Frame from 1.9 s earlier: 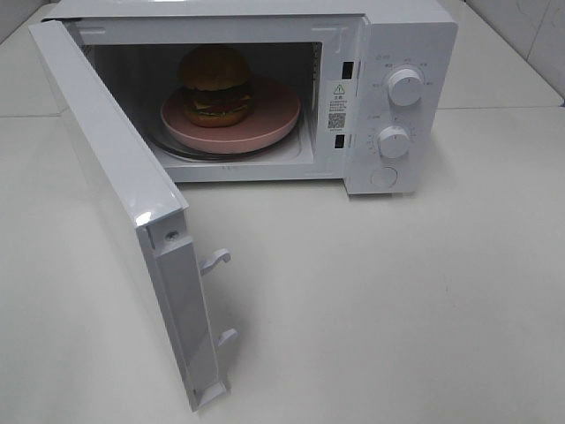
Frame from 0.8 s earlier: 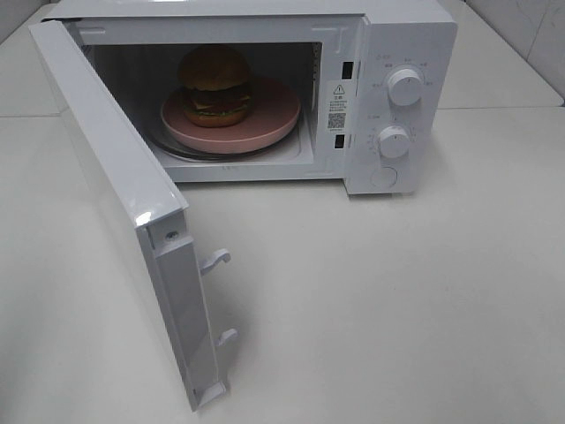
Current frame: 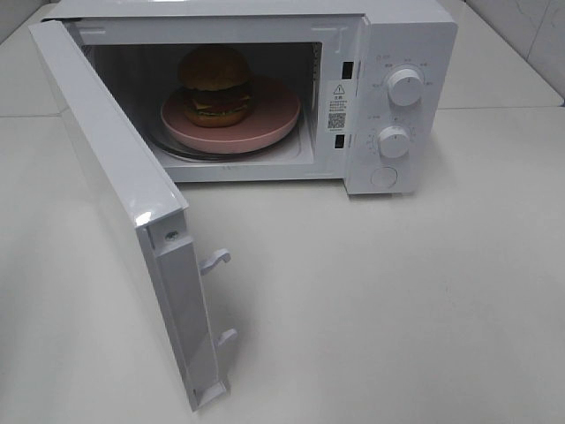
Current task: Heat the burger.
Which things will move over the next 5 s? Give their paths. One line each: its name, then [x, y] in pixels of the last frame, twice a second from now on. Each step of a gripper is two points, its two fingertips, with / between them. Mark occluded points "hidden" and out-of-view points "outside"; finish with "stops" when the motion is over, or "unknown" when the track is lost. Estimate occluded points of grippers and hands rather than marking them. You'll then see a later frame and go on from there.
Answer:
white microwave door: [122, 196] [122, 196] [122, 196] [122, 196] [122, 196] [134, 192] [205, 133] [209, 119] [210, 113] stops
left gripper: outside outside outside outside [34, 109]/[38, 122] [65, 109]/[70, 123] [124, 89]/[128, 104] [178, 80]/[181, 95] [236, 77]/[238, 91] [288, 69]/[291, 84] [320, 64]/[322, 79]

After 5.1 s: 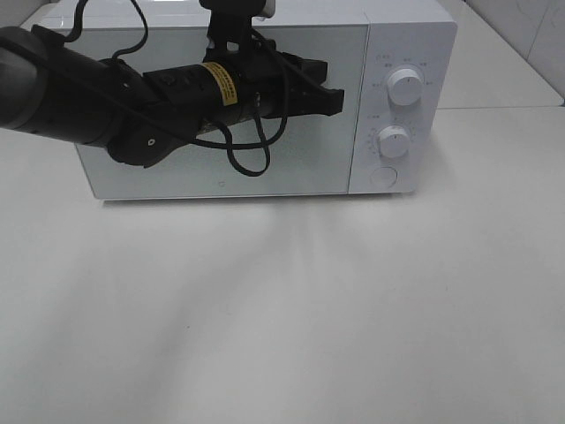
left gripper: [324, 64]/[326, 79] [335, 122]/[359, 142] [285, 243]/[302, 257] [176, 229]/[191, 238] [46, 197]/[60, 187] outside outside outside outside outside outside

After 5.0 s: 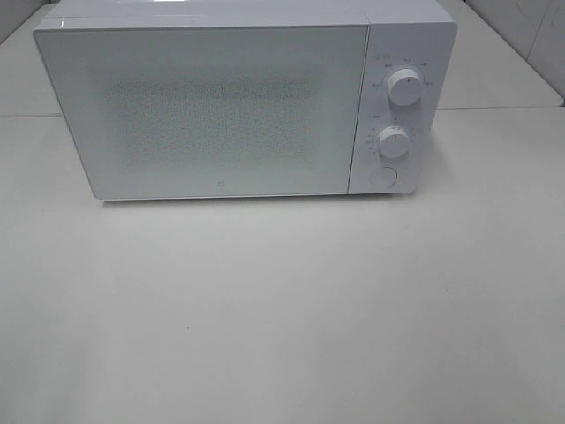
right gripper: outside outside outside outside outside outside outside [496, 127]/[562, 134] [467, 126]/[538, 133] [416, 158]/[491, 166] [406, 170]/[478, 177]

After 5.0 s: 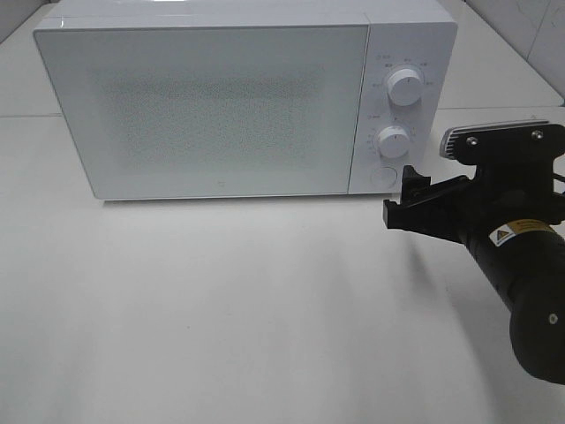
right gripper: [408, 170]/[480, 177] [375, 178]/[443, 184] [373, 139]/[438, 144] [368, 135]/[431, 140] [356, 133]/[418, 139] [357, 140]/[418, 142] [366, 139]/[413, 141] [376, 138]/[410, 142] [382, 134]/[405, 149] [391, 127]/[395, 157] [396, 125]/[388, 157]

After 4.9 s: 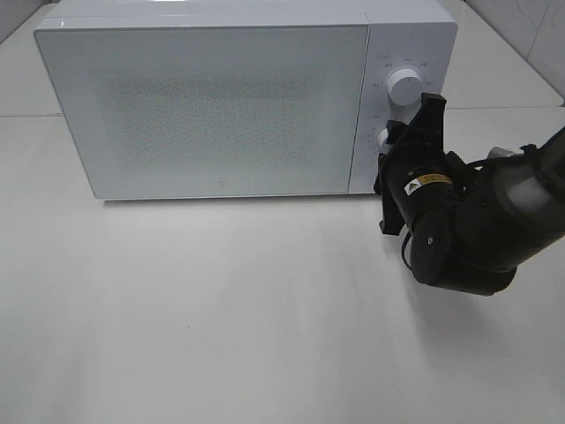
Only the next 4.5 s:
right gripper: [396, 125]/[388, 157] [396, 125]/[388, 157] [431, 140]/[410, 199] [441, 122]/[427, 203] [439, 80]/[439, 136] [420, 70]/[426, 91] [392, 130]/[400, 135] [375, 202]/[385, 204] [441, 297]/[452, 308] [491, 332]/[503, 348]

